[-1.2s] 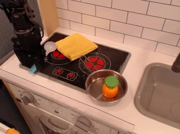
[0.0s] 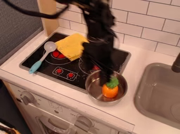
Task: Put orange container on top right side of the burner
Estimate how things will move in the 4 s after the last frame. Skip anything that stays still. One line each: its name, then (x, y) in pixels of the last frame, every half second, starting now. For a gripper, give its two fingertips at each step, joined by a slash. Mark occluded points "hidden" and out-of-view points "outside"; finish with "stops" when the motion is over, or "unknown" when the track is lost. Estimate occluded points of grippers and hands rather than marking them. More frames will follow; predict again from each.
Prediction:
orange container with green top: (110, 88) (110, 88) (110, 87) (108, 81) (108, 57) (105, 48) (102, 51) stops
black robot gripper: (87, 70)/(103, 85) (100, 77)/(115, 93) (101, 79)/(112, 93) (99, 75)/(110, 86) (99, 52)/(110, 61) (97, 45)/(108, 51) (94, 50)/(106, 55) (92, 49)/(107, 55) (90, 40)/(106, 48)

